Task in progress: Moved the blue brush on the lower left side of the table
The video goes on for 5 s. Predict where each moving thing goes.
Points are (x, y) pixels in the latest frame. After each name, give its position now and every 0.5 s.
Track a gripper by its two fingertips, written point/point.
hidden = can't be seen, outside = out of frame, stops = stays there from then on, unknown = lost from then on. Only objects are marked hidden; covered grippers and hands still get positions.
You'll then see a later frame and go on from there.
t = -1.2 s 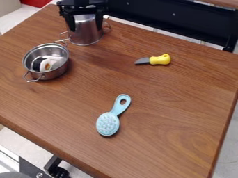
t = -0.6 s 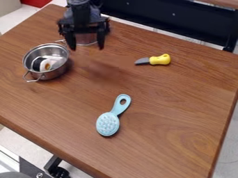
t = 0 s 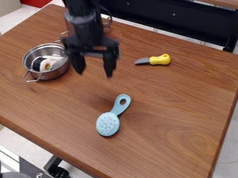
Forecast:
light blue brush: (113, 116) (113, 116) (116, 117) (117, 117) (116, 116) (112, 106) (109, 87) (96, 86) (77, 96) (52, 89) (37, 89)
black gripper: (80, 74)/(109, 77) (97, 102)/(124, 111) (102, 115)/(128, 126) (100, 124)/(125, 134) (99, 124)/(123, 133) (96, 115)/(122, 122) (98, 101)/(124, 98) (91, 102)/(114, 91) (78, 114)/(96, 97) (53, 107)/(71, 91) (37, 108)/(56, 92)

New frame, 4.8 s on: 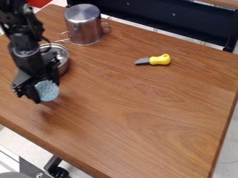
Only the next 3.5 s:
light blue brush: (38, 85) (36, 96) (36, 102) (39, 103) stops
black gripper: (38, 103)/(57, 88) (35, 114)/(55, 98) (35, 120)/(55, 105) (40, 112)/(64, 97) (45, 98)/(73, 84) (68, 92)/(94, 78) (91, 84)/(117, 73) (122, 90)/(148, 81)

